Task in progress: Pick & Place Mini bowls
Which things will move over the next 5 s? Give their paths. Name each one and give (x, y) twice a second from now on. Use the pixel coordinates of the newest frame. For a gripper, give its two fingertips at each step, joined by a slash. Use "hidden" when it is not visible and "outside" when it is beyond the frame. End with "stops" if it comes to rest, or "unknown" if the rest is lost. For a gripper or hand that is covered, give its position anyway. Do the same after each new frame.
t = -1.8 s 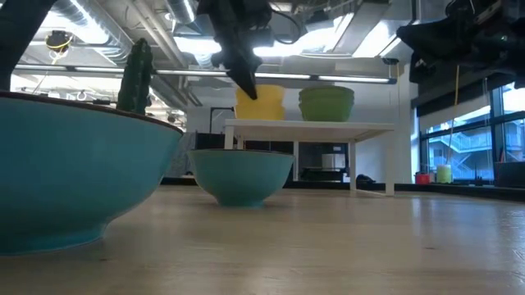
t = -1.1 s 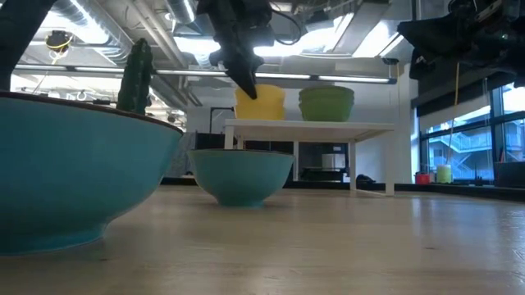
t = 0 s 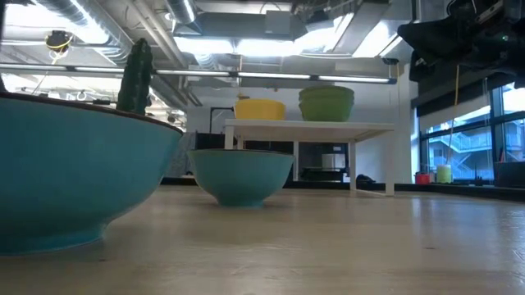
robot's left gripper: (245, 0)/(242, 0) outside (164, 16)/(164, 15) (159, 46)/(159, 46) (159, 58)/(159, 58) (159, 66)/(159, 66) (159, 67)/(159, 67) (157, 64)/(157, 64) stops
robot's right gripper: (397, 32)/(396, 33) (397, 32)/(396, 33) (396, 39)/(395, 40) (395, 41)/(394, 42) (387, 43)/(387, 43) (430, 35)/(430, 35) outside/(522, 102) outside outside outside outside

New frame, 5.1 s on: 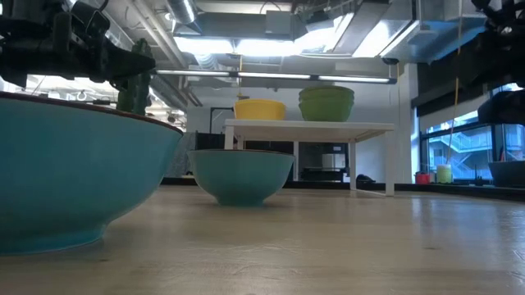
yellow mini bowl: hidden hidden (523, 171) (523, 171) (523, 170) (518, 168) (463, 83) (364, 25) (282, 33) (269, 77) (259, 84)
robot's right gripper: outside outside outside outside outside outside (438, 89)/(438, 89) (355, 40)/(355, 40) (279, 38)/(279, 38) (271, 73)/(271, 73) (269, 97)/(269, 97)

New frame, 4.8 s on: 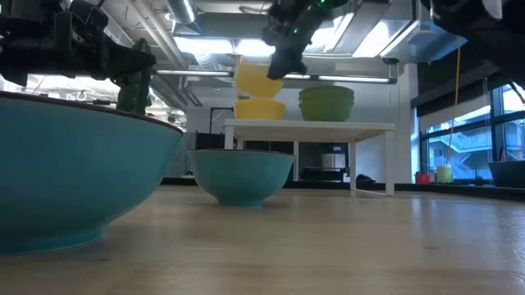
yellow mini bowl: (258, 80) (260, 89) (261, 97) (262, 104) stops
robot's left gripper: (156, 59)/(156, 59) (156, 59)/(156, 59) (156, 59)/(156, 59) (156, 62)/(156, 62) (155, 68)/(155, 68) (156, 69)/(156, 68) (167, 62)/(167, 62) (201, 47)/(201, 46) (238, 55)/(238, 56) (261, 57)/(255, 64) (244, 83)/(236, 85)
robot's right gripper: (269, 84)/(269, 84) (269, 107)/(270, 107) (272, 109)/(277, 110) (269, 51)/(273, 56) outside outside (326, 31)/(326, 31) outside outside outside outside

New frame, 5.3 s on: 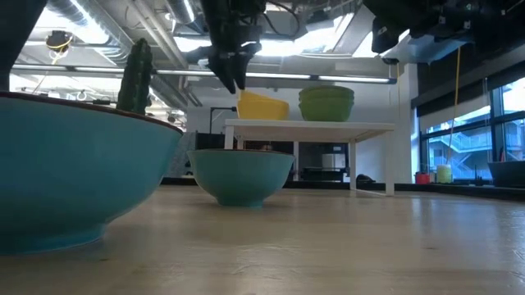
robot's left gripper: (242, 89)/(234, 91) (244, 96)/(239, 98) (240, 102)/(240, 102) (245, 98)/(244, 99) (253, 46)/(253, 46) outside outside outside (130, 10)/(130, 10) stops
robot's right gripper: outside outside outside outside outside outside/(368, 0) outside outside (381, 23)/(380, 24) (361, 38)/(361, 38) (313, 92)/(313, 92)

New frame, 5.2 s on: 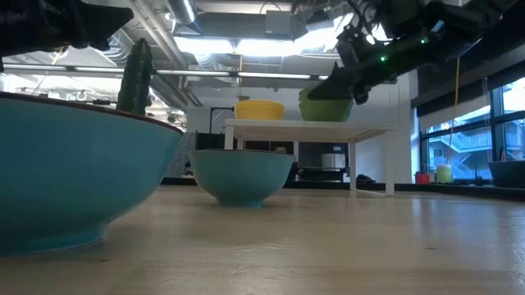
robot's right gripper: (309, 95)/(309, 95) (314, 106)/(314, 107) (317, 110)/(317, 110) (323, 113)/(323, 113) (326, 115)/(326, 115) (330, 117)/(330, 117) (332, 119)/(332, 119) (333, 120)/(333, 120) (324, 118)/(324, 118) (316, 83)/(316, 83) outside

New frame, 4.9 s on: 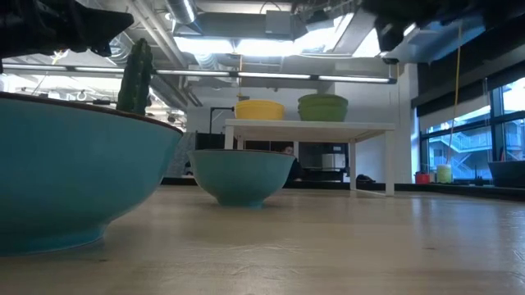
robot's left gripper: (132, 18)/(132, 18) (132, 17)/(132, 17) (132, 18)/(132, 18) (134, 24)/(134, 24) (134, 27)/(134, 27) (134, 30)/(134, 30) (127, 28)/(127, 28) (126, 87)/(126, 87) (94, 86)/(86, 78) (25, 110)/outside outside
robot's right gripper: (361, 2)/(361, 3) outside (412, 10)/(411, 11) (411, 14)/(410, 15) (403, 24)/(402, 25) (403, 28)/(402, 28) (402, 31)/(401, 32) (398, 32)/(397, 33) (396, 33)/(395, 33) (396, 47)/(395, 48) (397, 54)/(397, 55)

